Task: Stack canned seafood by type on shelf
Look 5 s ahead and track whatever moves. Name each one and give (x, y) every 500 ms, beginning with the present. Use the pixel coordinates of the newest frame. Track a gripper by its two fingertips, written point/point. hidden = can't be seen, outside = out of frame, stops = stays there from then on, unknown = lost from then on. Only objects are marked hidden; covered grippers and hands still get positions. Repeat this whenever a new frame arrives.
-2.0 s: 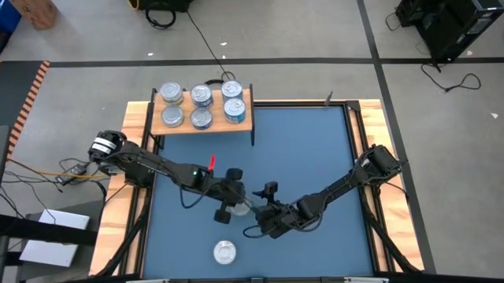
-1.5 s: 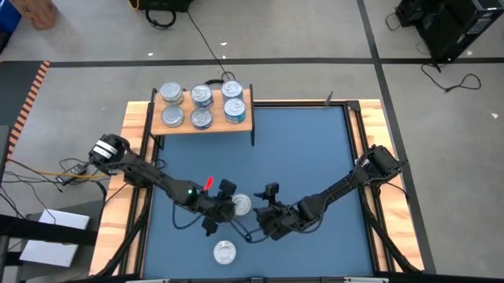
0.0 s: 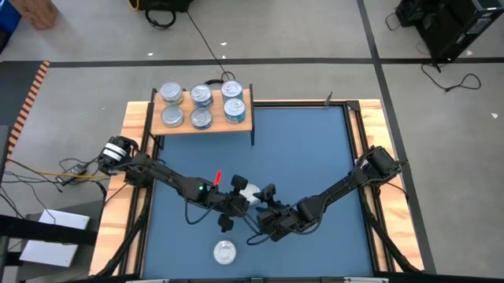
silver can with pale green label: (250, 195) (240, 209) (234, 216) (237, 215) (239, 212) (242, 208) (244, 204) (246, 202) (248, 201) stops
robot's left gripper: (249, 203)/(249, 203) (251, 202)/(251, 202) (240, 203)/(240, 203) (226, 216)/(223, 219) (234, 211)/(230, 216) (240, 211)/(237, 214) (239, 212)/(239, 212) (241, 210)/(241, 210) (247, 207)/(247, 207) stops

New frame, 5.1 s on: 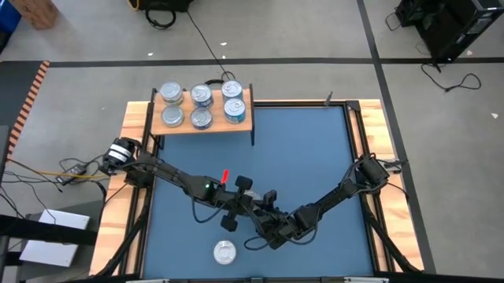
silver can with pale green label: (251, 200) (251, 199) (249, 199) (248, 199) (247, 199) (243, 188) (220, 162) (191, 131) (175, 108) stops
robot's left gripper: (251, 206)/(251, 206) (249, 203)/(247, 208) (247, 195)/(243, 206) (246, 196)/(242, 206) (245, 195)/(243, 203) (244, 192)/(242, 198) (220, 161)/(221, 168) (188, 130)/(191, 138) (172, 110)/(176, 117) (164, 109)/(168, 115) (169, 109)/(172, 115)
robot's right gripper: (253, 208)/(253, 201) (253, 206)/(253, 200) (251, 207)/(252, 200) (249, 207)/(250, 200) (249, 208)/(250, 200) (250, 205)/(252, 196) (258, 200)/(262, 188) (259, 198)/(259, 197) stops

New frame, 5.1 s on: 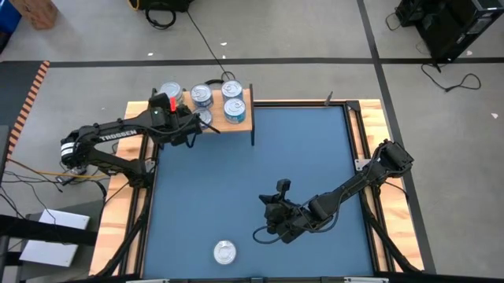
robot's left gripper: (169, 108)/(173, 116) (170, 111)/(175, 123) (167, 110)/(172, 122) (168, 112)/(171, 120) (166, 112)/(169, 118) (178, 113)/(180, 115) (203, 147)/(203, 148) (212, 190)/(212, 190) (216, 232)/(216, 232) (222, 250)/(222, 250) (224, 242)/(224, 242)

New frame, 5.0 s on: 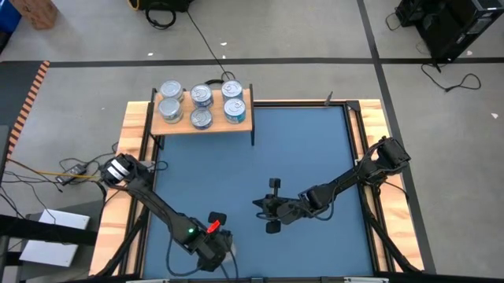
silver can with dark blue label: (225, 251) (225, 237) hidden hidden (226, 227) (224, 224) (222, 222) (223, 217) (231, 210) (238, 209) (240, 210)
robot's left gripper: (224, 242)/(224, 242) (227, 222)/(227, 222) (230, 202)/(230, 202) (227, 234)/(227, 234) (225, 235)/(222, 242) (222, 232)/(220, 239) (221, 230)/(221, 232) (219, 229)/(219, 229) (232, 220)/(232, 220) (239, 218)/(239, 218) (242, 219)/(242, 219)
robot's right gripper: (253, 203)/(253, 202) (253, 203)/(254, 202) (257, 202)/(257, 202) (257, 203)/(257, 202) (257, 203)/(257, 202) (258, 203)/(258, 202) (258, 203)/(258, 202) (258, 209)/(258, 207) (259, 224)/(257, 212) (249, 221)/(246, 210) (244, 218)/(243, 209)

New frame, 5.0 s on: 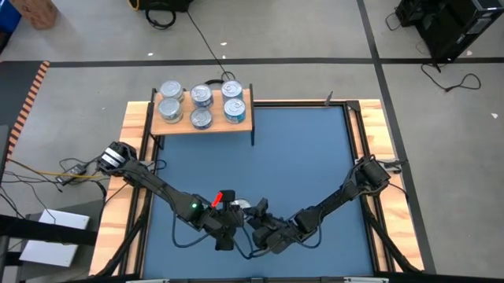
silver can with dark blue label: (240, 210) (240, 214) (240, 210) (239, 209) (230, 193) (220, 159) (209, 130) (198, 125) (192, 119) (197, 118) (200, 117)
robot's left gripper: (242, 219)/(242, 219) (242, 221)/(242, 224) (240, 236)/(240, 237) (228, 222)/(228, 222) (217, 217)/(217, 217) (205, 208)/(205, 208) stops
robot's right gripper: (244, 218)/(243, 209) (244, 218)/(243, 212) (245, 217)/(244, 212) (245, 217)/(244, 212) (235, 203)/(233, 198) (224, 163)/(221, 159) (215, 136)/(212, 131) (204, 132)/(202, 126) (196, 123)/(194, 118) (202, 119)/(200, 113) (204, 120)/(202, 114)

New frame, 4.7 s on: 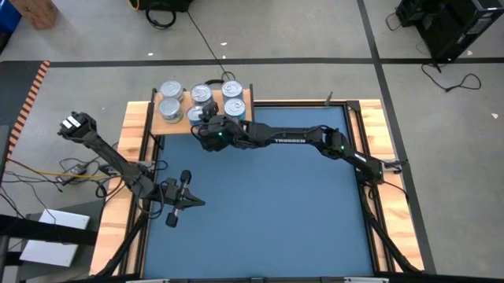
robot's left gripper: (204, 204)/(204, 204) (204, 204)/(204, 204) (204, 204)/(204, 204) (204, 204)/(204, 205) (204, 206)/(204, 206) (204, 206)/(204, 206) (205, 202)/(205, 202) (211, 193)/(211, 193) (213, 186)/(213, 186) (218, 172)/(218, 172) (217, 156)/(217, 156)
robot's right gripper: (203, 122)/(201, 116) (205, 122)/(203, 114) (203, 126)/(200, 115) (200, 123)/(199, 111) (199, 126)/(201, 112) (198, 125)/(200, 114) (197, 123)/(197, 123) (193, 141)/(193, 141) (211, 143)/(211, 143) (253, 149)/(253, 149) (278, 152)/(278, 152)

